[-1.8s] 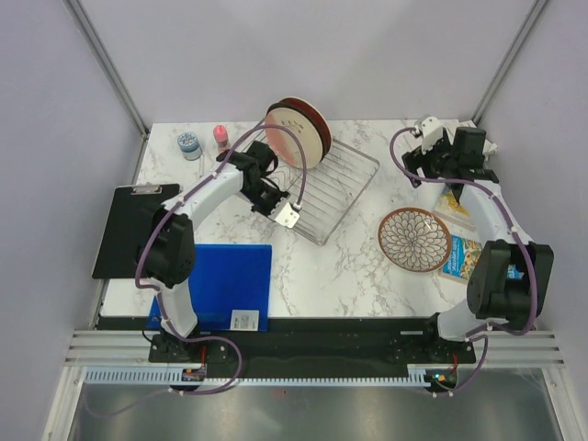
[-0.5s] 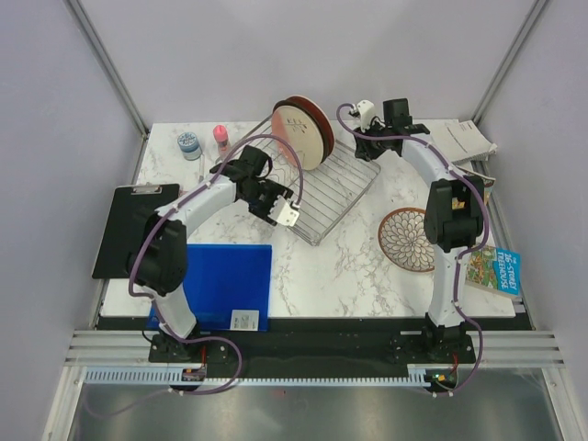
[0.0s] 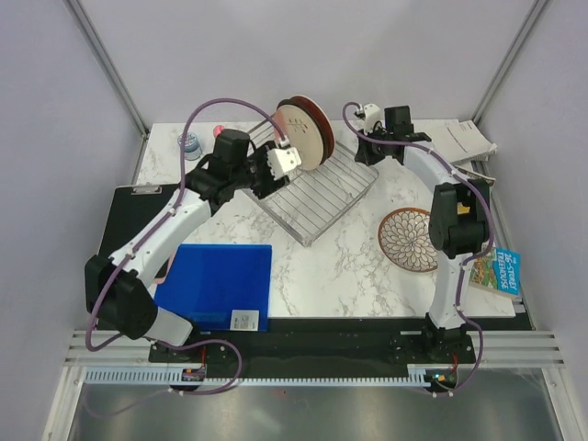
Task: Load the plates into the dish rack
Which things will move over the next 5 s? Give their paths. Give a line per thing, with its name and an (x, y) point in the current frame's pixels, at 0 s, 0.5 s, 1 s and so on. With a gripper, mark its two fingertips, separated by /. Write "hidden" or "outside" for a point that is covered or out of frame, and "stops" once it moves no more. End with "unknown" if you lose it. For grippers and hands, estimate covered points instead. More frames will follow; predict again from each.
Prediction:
wire dish rack: (304, 178) (308, 182) (326, 178) (332, 161) (333, 150) stops
pink and cream plate: (300, 137) (314, 142) (344, 142) (354, 130) (355, 121) stops
black plate: (303, 133) (320, 140) (352, 140) (364, 128) (364, 118) stops
dark red plate: (311, 128) (330, 137) (362, 139) (372, 129) (372, 120) stops
brown-rimmed floral plate: (414, 239) (414, 239) (414, 239) (414, 239) (414, 239) (414, 239) (414, 239) (415, 240) (421, 243) (381, 255) (364, 250)
robot's left gripper: (274, 164)/(282, 183) (256, 189)/(256, 189) (261, 203)/(261, 203) (279, 183)/(279, 183) (277, 175)/(279, 175) (251, 159)/(269, 157) (315, 240)/(331, 242) (358, 246)/(375, 243) (388, 245)/(392, 244) (352, 249)/(352, 249) (332, 238)/(332, 238)
robot's right gripper: (358, 159)/(358, 159) (367, 179)/(367, 179) (385, 191)/(385, 191) (383, 179)/(383, 179) (383, 168)/(383, 168) (374, 151)/(395, 156) (407, 194)/(434, 186) (414, 217)/(444, 209) (416, 223)/(446, 216) (412, 221)/(440, 212) (395, 233)/(405, 224)

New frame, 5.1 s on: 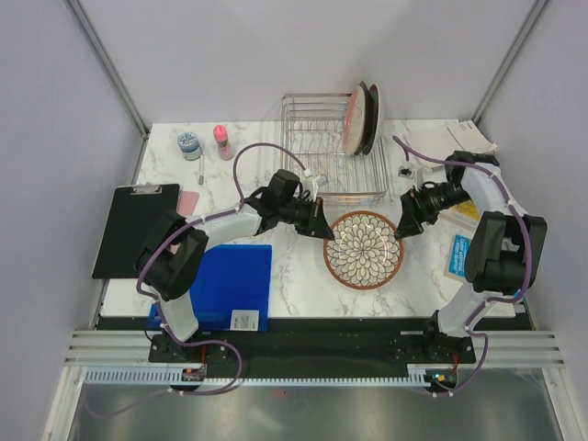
brown-rimmed floral plate: (363, 249) (373, 235) (375, 205) (345, 157) (315, 115) (328, 93) (348, 109) (348, 113) (346, 115) (346, 116) (343, 120)
robot's left gripper: (334, 236)/(334, 236) (344, 219)/(344, 219) (334, 205)/(342, 208) (261, 176)/(273, 178) (254, 188)/(266, 190) (247, 196)/(258, 197) (245, 198)/(257, 198) stops
robot's right gripper: (394, 236)/(403, 226) (384, 234)/(386, 229) (388, 204)/(391, 202) (363, 139)/(370, 135) (335, 116)/(341, 115) (342, 93)/(349, 92) (355, 106)/(361, 105) (351, 114)/(356, 113) (351, 113)/(357, 112) (356, 110)/(361, 110) (349, 120)/(354, 119)

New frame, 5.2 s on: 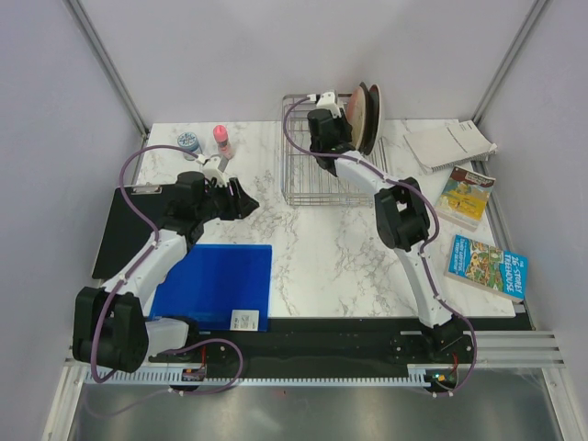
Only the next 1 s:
robot's left gripper: (246, 203)/(257, 203) (236, 193)/(260, 193) (224, 169)/(252, 172)
robot's right gripper: (346, 126)/(352, 125) (339, 117)/(366, 111) (374, 105)/(410, 102)

